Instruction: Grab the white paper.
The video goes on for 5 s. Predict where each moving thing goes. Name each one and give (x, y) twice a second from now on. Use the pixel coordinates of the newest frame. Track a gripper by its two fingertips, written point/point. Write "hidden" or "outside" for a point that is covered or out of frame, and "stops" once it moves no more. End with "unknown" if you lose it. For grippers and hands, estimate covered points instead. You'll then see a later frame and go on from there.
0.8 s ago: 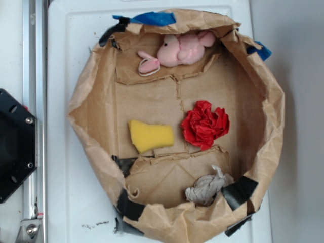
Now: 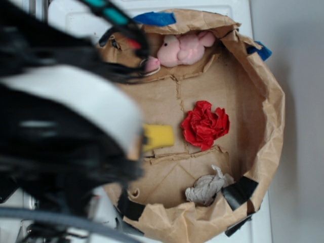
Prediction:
crumpled white paper: (209, 188) (209, 188) (209, 188) (209, 188) (209, 188) (210, 192) (211, 195) hidden (211, 191) (211, 191) (213, 197)
crumpled red paper: (205, 125) (205, 125) (205, 125) (205, 125) (205, 125) (211, 131) (216, 140) (206, 134) (197, 125) stops
black robot gripper: outside outside (212, 114)/(175, 171) (207, 105)/(176, 155) (199, 112)/(170, 159) (208, 138)/(180, 185) (220, 159)/(194, 203) (212, 158)/(184, 202) (204, 151)/(174, 198) (210, 164)/(180, 208) (216, 177)/(198, 213)

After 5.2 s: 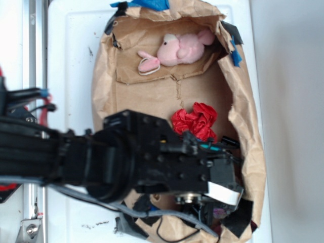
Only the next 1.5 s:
crumpled white paper: (215, 200) hidden (220, 182) (211, 148)
black robot gripper: (219, 181)/(206, 215) (221, 185)/(212, 209) (219, 166)/(209, 193) (216, 133)/(200, 158)

